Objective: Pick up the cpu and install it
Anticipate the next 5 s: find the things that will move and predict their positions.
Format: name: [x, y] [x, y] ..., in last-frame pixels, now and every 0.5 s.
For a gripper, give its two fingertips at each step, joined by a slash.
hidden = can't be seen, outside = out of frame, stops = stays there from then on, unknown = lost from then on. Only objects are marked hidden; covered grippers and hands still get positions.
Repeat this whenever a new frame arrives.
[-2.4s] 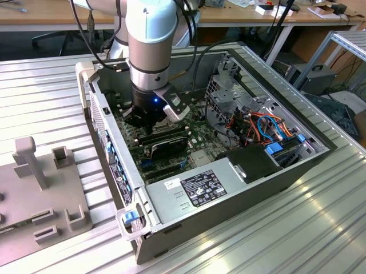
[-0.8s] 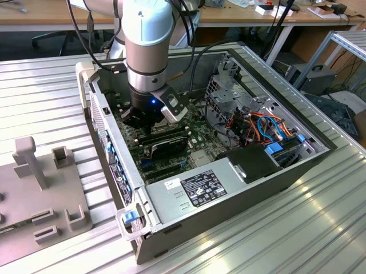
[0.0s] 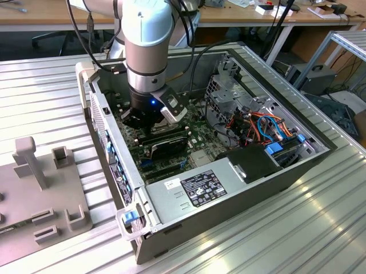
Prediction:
gripper: [148, 132]/[147, 133] [148, 133]/[148, 133] [148, 133]/[148, 133] [148, 132]/[148, 133] [148, 130]/[148, 130] [149, 127]/[149, 127] [150, 127]/[150, 127] [149, 127]/[149, 127] [148, 127]/[148, 127] [149, 127]/[149, 127] [155, 126]/[155, 126]

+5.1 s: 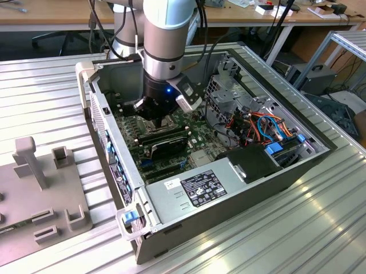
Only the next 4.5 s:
gripper: [157, 125]/[156, 125] [162, 124]/[162, 124] [163, 123]/[163, 123] [162, 120]/[161, 120] [161, 118]/[161, 118] [161, 116]/[160, 116] stops

